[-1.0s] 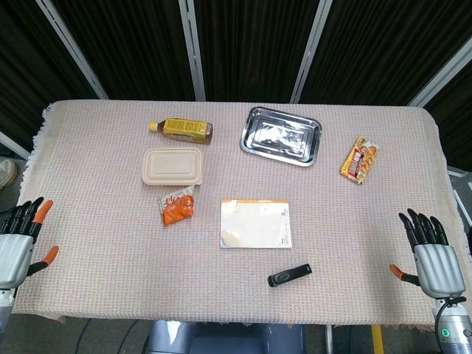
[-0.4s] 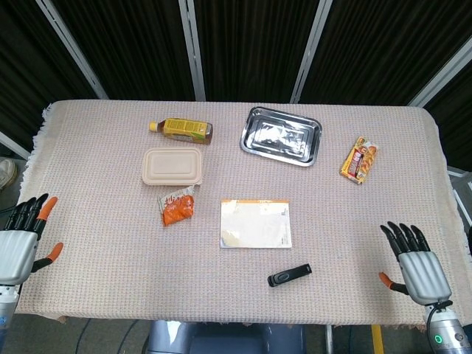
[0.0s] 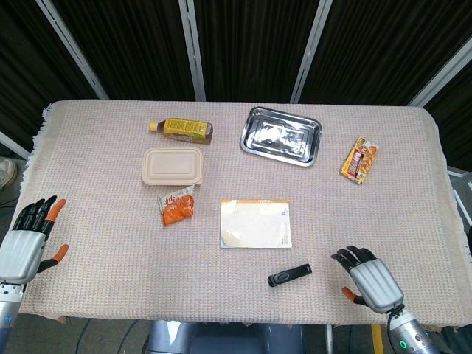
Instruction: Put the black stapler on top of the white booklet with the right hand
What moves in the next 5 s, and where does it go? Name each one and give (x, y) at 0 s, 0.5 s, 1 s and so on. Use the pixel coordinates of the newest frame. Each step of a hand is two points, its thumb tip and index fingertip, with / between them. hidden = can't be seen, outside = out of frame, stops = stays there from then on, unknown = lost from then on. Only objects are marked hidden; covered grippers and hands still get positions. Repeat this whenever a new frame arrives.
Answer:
black stapler: (290, 275) (290, 275) (290, 275) (291, 277) (291, 282) (278, 274) (255, 250) (245, 241) (242, 228) (246, 222) (248, 220)
right robot hand: (343, 288)/(331, 256) (318, 292)/(302, 263) (305, 291)/(288, 264) (297, 292)/(281, 267) (293, 293)/(281, 273) (280, 284)/(267, 265) (257, 259)/(243, 241) (248, 249)/(231, 231) (243, 235)/(228, 218) (246, 230)/(230, 210) (257, 227)/(238, 201)

